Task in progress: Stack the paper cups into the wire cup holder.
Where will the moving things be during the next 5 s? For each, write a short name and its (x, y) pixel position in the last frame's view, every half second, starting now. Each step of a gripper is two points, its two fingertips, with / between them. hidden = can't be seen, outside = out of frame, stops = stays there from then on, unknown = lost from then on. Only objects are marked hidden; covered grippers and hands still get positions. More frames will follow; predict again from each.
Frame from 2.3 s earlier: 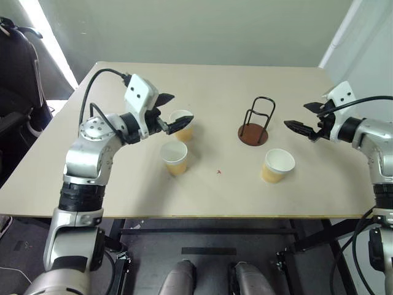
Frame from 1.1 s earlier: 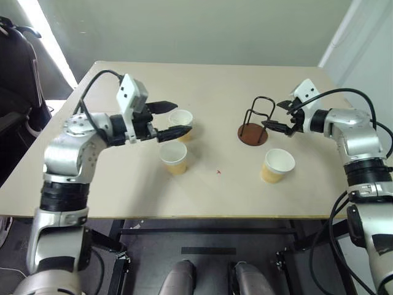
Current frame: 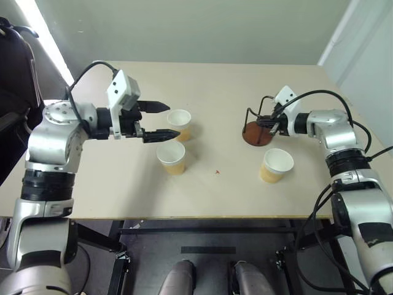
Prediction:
wire cup holder with wooden base: (259, 124) (244, 120) (229, 143) (226, 152) (226, 155) stops
paper cup: (276, 165) (276, 165) (276, 165) (276, 165) (276, 165) (276, 165) (276, 165) (276, 165) (276, 165) (276, 165) (278, 146)
left gripper: (171, 109)/(181, 133) (175, 120)/(181, 145) (175, 135)/(177, 161) (175, 140)/(175, 166) (175, 141)/(174, 169) (175, 143)/(173, 170) (176, 142)/(174, 170) (182, 129)/(182, 158) (184, 124)/(184, 153) (181, 123)/(182, 153) (172, 117)/(174, 146)
right gripper: (258, 118)/(255, 122) (245, 115)/(241, 120) (229, 139)/(226, 145) (225, 145)/(223, 157) (225, 145)/(222, 165) (224, 144)/(222, 171) (235, 131)/(228, 158) (259, 142)/(257, 173) (268, 157)/(270, 186) (269, 168)/(271, 183) (275, 153)/(272, 159)

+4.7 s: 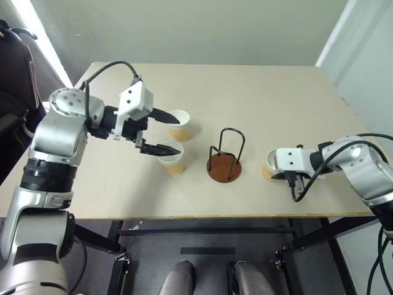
paper cup: (276, 165) (273, 134) (248, 113) (238, 126) (235, 130) (228, 144) (223, 152) stops
left gripper: (180, 123)/(181, 152) (170, 115)/(171, 143) (170, 113)/(172, 141) (171, 113)/(173, 141) (172, 113)/(174, 141) (171, 114)/(172, 144) (169, 121)/(166, 151) (168, 135)/(161, 165) (164, 148)/(155, 175) (166, 157)/(159, 177) (161, 165)/(163, 170)
right gripper: (270, 171)/(271, 178) (272, 141)/(267, 147) (253, 118)/(244, 130) (242, 131)/(234, 142) (239, 129)/(232, 143) (230, 111)/(227, 142) (230, 102)/(230, 144) (245, 110)/(247, 151) (255, 114)/(257, 153) (257, 117)/(259, 156) (257, 120)/(259, 159)

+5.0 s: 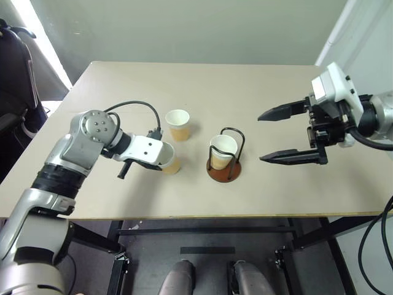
paper cup: (166, 158) (187, 111) (206, 99) (222, 108) (216, 117) (217, 124) (221, 131) (224, 139) (228, 146) (230, 149) (230, 149)
left gripper: (161, 165)/(163, 170) (182, 115)/(187, 124) (200, 104)/(206, 112) (214, 111)/(221, 121) (208, 119)/(214, 130) (209, 125)/(214, 137) (212, 122)/(215, 143) (218, 117)/(219, 142) (224, 112)/(223, 141) (198, 98)/(197, 128) (179, 108)/(178, 133)
right gripper: (257, 120)/(259, 159) (259, 119)/(260, 157) (259, 117)/(255, 153) (263, 125)/(259, 159) (262, 126)/(258, 161) (261, 129)/(257, 164) (261, 130)/(257, 165) (263, 128)/(258, 163) (264, 127)/(260, 162) (259, 123)/(255, 159) (256, 117)/(252, 154)

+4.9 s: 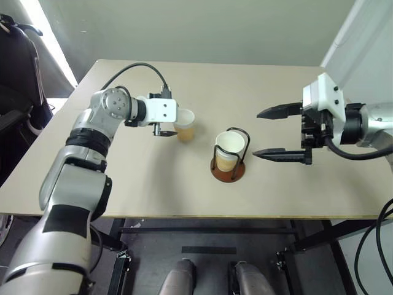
paper cup: (184, 125) (184, 125) (180, 122) (186, 109) (223, 79) (223, 90) (223, 106) (229, 114) (232, 118) (233, 126) (232, 139)
left gripper: (179, 106)/(178, 133) (181, 116)/(180, 136) (180, 123)/(180, 130) (188, 115)/(190, 119) (224, 84)/(227, 91) (220, 90)/(224, 98) (220, 105)/(223, 113) (227, 114)/(229, 121) (230, 118)/(232, 125) (232, 125)/(233, 132) (234, 129)/(230, 142)
right gripper: (256, 117)/(252, 154) (257, 118)/(253, 155) (258, 119)/(254, 155) (264, 124)/(261, 160) (279, 120)/(274, 152) (281, 117)/(274, 150) (278, 125)/(271, 156) stops

